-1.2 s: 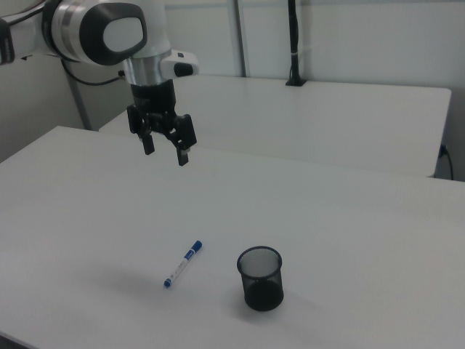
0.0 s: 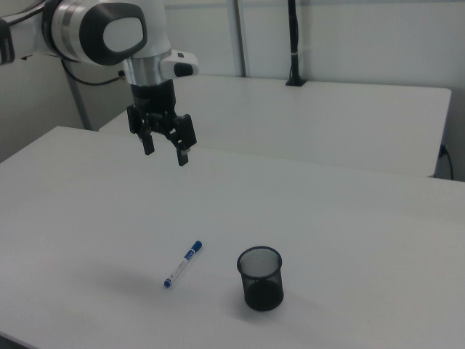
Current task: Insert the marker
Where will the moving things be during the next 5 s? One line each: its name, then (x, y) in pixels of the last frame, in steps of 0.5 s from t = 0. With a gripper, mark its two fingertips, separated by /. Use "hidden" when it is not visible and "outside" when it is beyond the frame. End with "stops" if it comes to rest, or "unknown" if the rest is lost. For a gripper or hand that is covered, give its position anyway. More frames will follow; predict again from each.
blue and white marker: (183, 264) (183, 264) (183, 264) (183, 264) (183, 264) (183, 264) (184, 259) (186, 253) (188, 246) (202, 218) (223, 214)
gripper: (184, 163)/(153, 154) (192, 170)/(161, 160) (213, 204)/(184, 195) (205, 234)/(178, 227) (200, 248)/(176, 242) (197, 255)/(179, 251) (194, 254)/(185, 252) (194, 253)/(188, 252) (199, 240)/(194, 239) (215, 204)/(210, 203) (241, 193)/(236, 191)

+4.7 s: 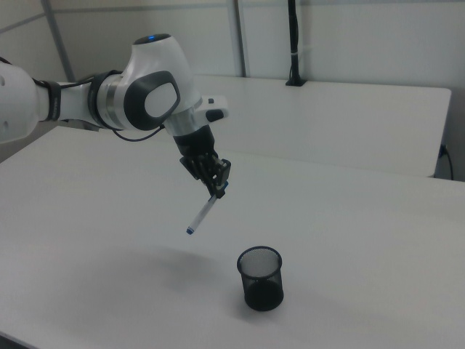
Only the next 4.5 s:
blue and white marker: (208, 207) (230, 218) (252, 228) (272, 239) (268, 252) (264, 266) (262, 273) stops
gripper: (221, 196)/(216, 195) (254, 194)/(249, 192) (276, 212)/(271, 210) (287, 223)/(281, 221) (287, 236)/(282, 234) (286, 243)/(279, 241) (294, 247)/(265, 235) (264, 211)/(235, 201) (203, 173)/(176, 163) (172, 157)/(144, 149)

